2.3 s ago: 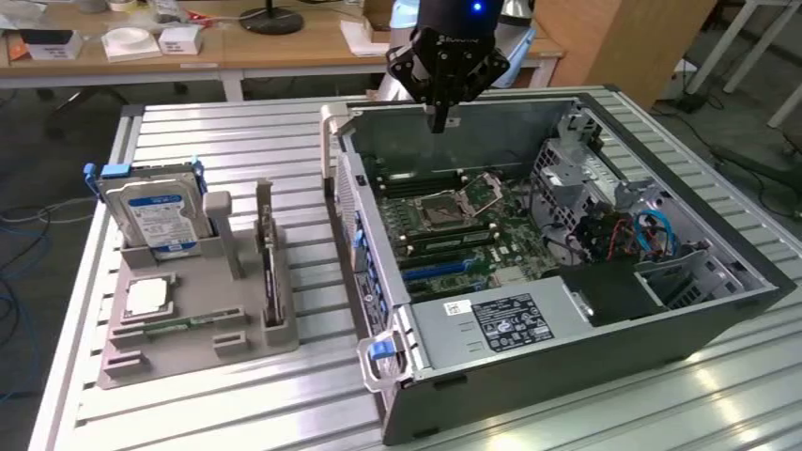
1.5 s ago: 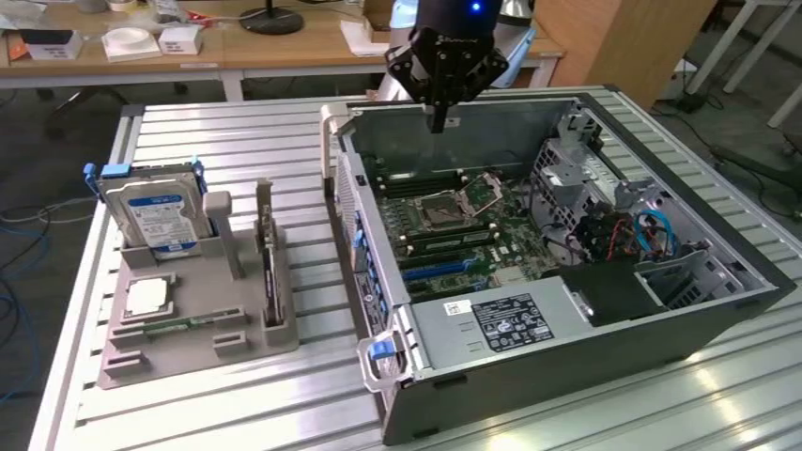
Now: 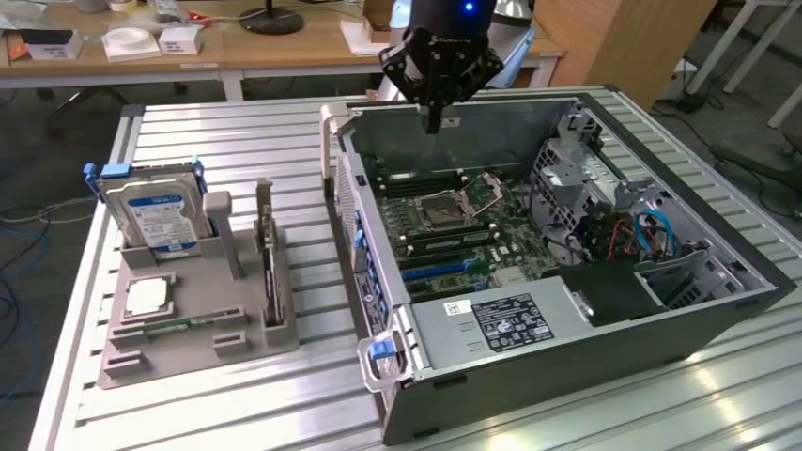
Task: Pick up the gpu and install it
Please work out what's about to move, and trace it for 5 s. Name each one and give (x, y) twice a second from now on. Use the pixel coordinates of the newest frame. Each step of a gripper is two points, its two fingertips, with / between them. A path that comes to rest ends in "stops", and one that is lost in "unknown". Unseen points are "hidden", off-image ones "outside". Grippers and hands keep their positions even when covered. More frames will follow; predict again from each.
gripper: (428, 131)/(428, 131) (425, 131)/(425, 131) (424, 131)/(424, 131) (423, 132)/(423, 132) (422, 132)/(422, 132) (422, 132)/(421, 132) (421, 132)/(421, 132) (419, 132)/(418, 132) (415, 133)/(414, 133) (411, 133)/(410, 133) (404, 134)/(403, 134)

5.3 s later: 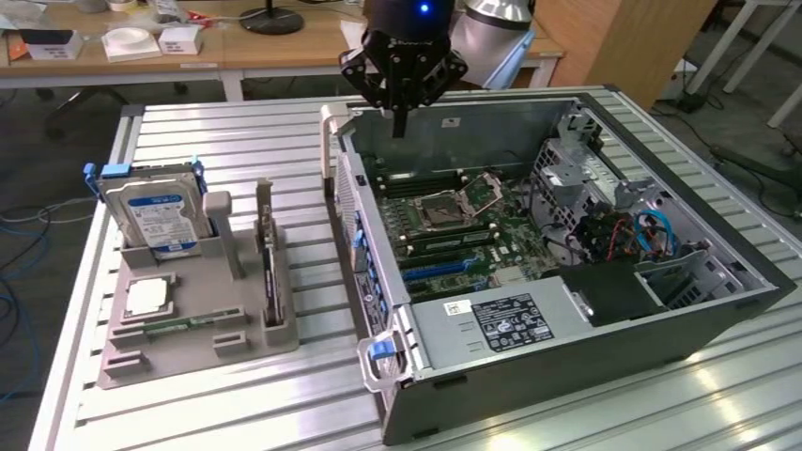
gripper: (397, 135)/(396, 135) (390, 136)/(389, 136) (383, 136)/(383, 136) (376, 137)/(376, 137) (370, 138)/(370, 138) (364, 139)/(364, 139) (358, 139)/(358, 139) (352, 140)/(351, 140) (343, 141)/(343, 141) (336, 142)/(335, 142) (329, 142)/(329, 142)

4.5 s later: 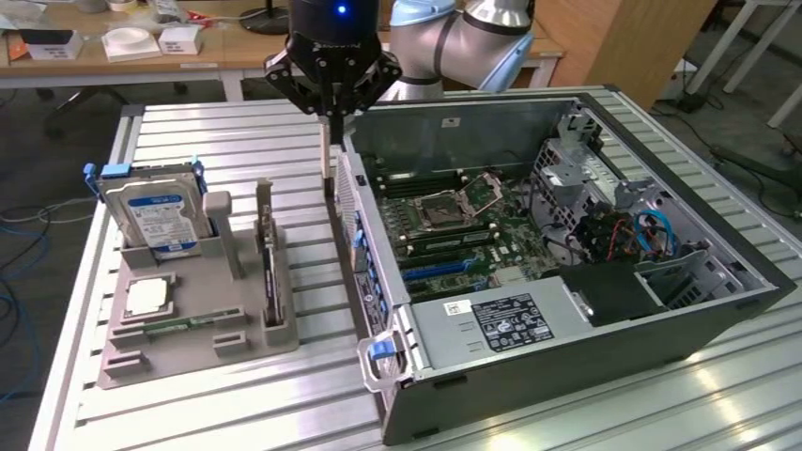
gripper: (336, 142)/(335, 142) (329, 142)/(329, 142) (323, 143)/(323, 143) (317, 143)/(317, 143) (313, 144)/(313, 144) (307, 145)/(307, 145) (300, 146)/(300, 146) (294, 148)/(294, 148) (289, 148)/(288, 148) (283, 149)/(282, 149) (276, 151)/(276, 151)

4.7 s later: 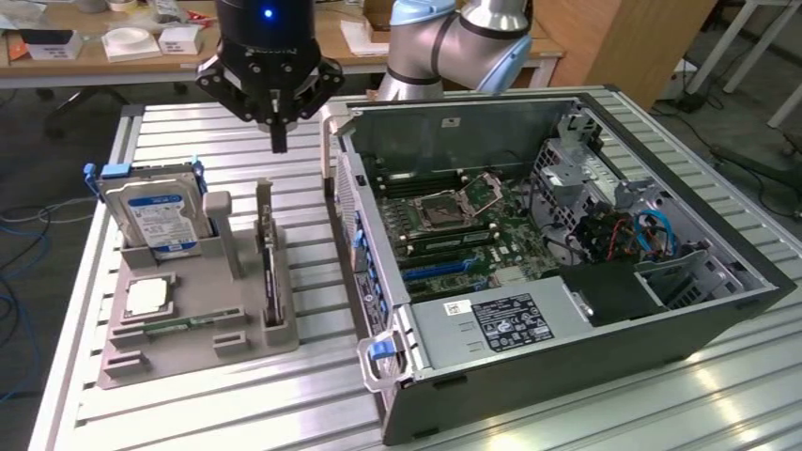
gripper: (280, 150)/(280, 150) (274, 151)/(274, 151) (270, 152)/(270, 152) (268, 152)/(268, 152) (267, 152)/(267, 152) (267, 152)/(267, 152) (270, 152)/(265, 152) (280, 151)/(254, 153) (285, 151)/(247, 153) (284, 153)/(246, 156) (280, 156)/(242, 159)

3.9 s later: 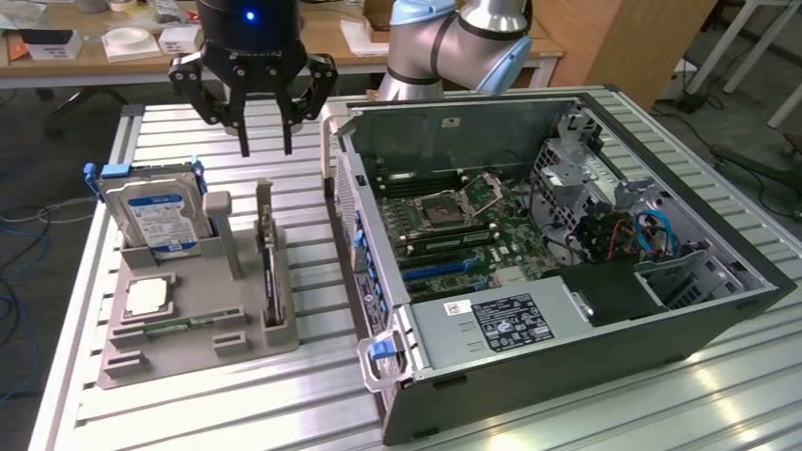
gripper: (285, 151)/(248, 153) (284, 153)/(246, 155) (281, 155)/(243, 158) (279, 159)/(240, 162) (277, 162)/(238, 165) (275, 167)/(236, 170) (275, 171)/(236, 175) (276, 177)/(236, 181) (276, 180)/(236, 184) stops

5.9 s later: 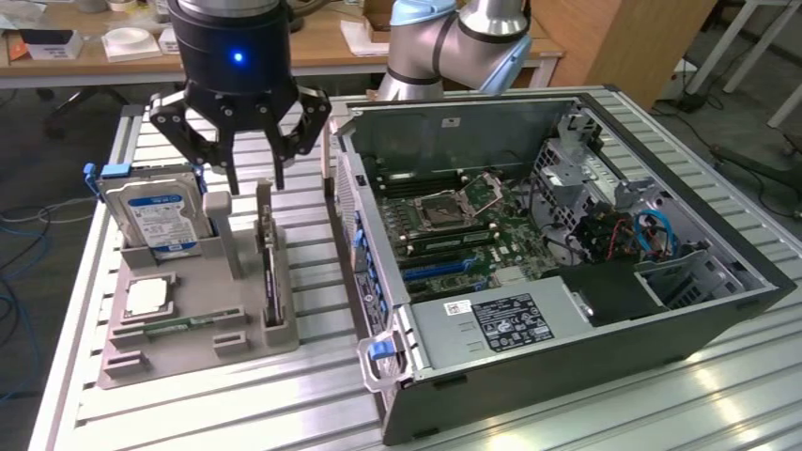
gripper: (277, 186)/(237, 191) (277, 188)/(237, 193) (277, 190)/(237, 195) (277, 191)/(237, 196) (277, 193)/(237, 198) (278, 194)/(238, 199) (278, 196)/(238, 201) (278, 198)/(238, 203) stops

